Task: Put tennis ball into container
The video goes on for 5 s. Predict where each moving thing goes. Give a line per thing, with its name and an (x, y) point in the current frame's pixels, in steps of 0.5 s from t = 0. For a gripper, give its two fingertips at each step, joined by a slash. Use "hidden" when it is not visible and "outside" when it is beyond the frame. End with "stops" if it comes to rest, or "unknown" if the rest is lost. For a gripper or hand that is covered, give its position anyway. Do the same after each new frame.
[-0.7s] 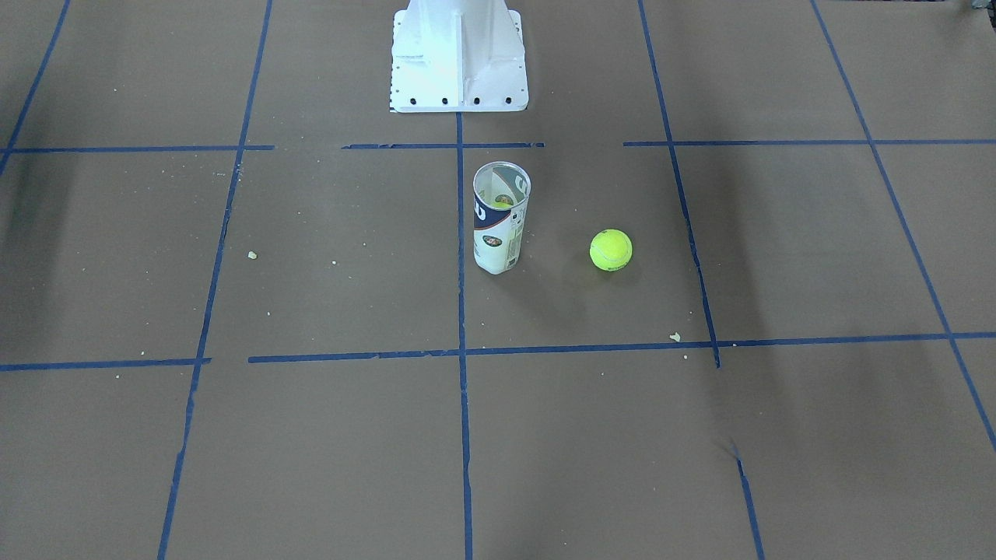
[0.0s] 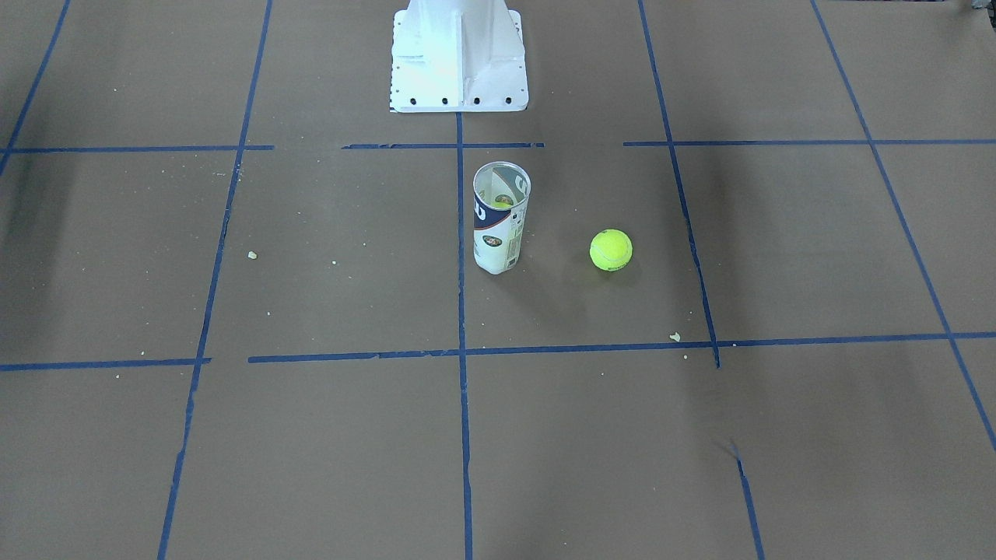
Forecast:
yellow-green tennis ball: (610, 249) (610, 249) (610, 249) (610, 249) (610, 249) (610, 249) (610, 249) (610, 249) (610, 249) (613, 245) (636, 215)
robot's left gripper: outside outside/(959, 175) (829, 162)/(766, 155) (708, 194)/(646, 189) (670, 226)/(611, 223) (651, 243)/(596, 242) (643, 244)/(590, 243) (641, 251)/(589, 250) (640, 256)/(589, 255) (632, 256)/(584, 254) (632, 249)/(595, 248)

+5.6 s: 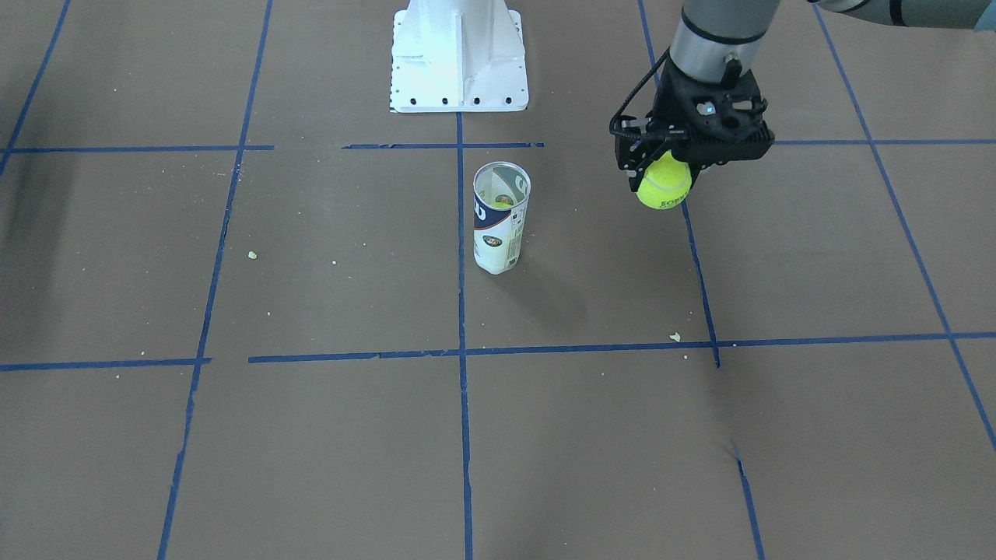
yellow-green tennis ball: (663, 180) (587, 160) (556, 160) (532, 163) (509, 166) (504, 186) (501, 199) stops
robot's left gripper: (681, 189)/(633, 191) (613, 163)/(564, 167) (548, 171)/(501, 175) (533, 178)/(488, 182) (529, 176)/(481, 178) (537, 167)/(470, 168) (569, 162)/(501, 157) (804, 247)/(726, 239) outside outside outside

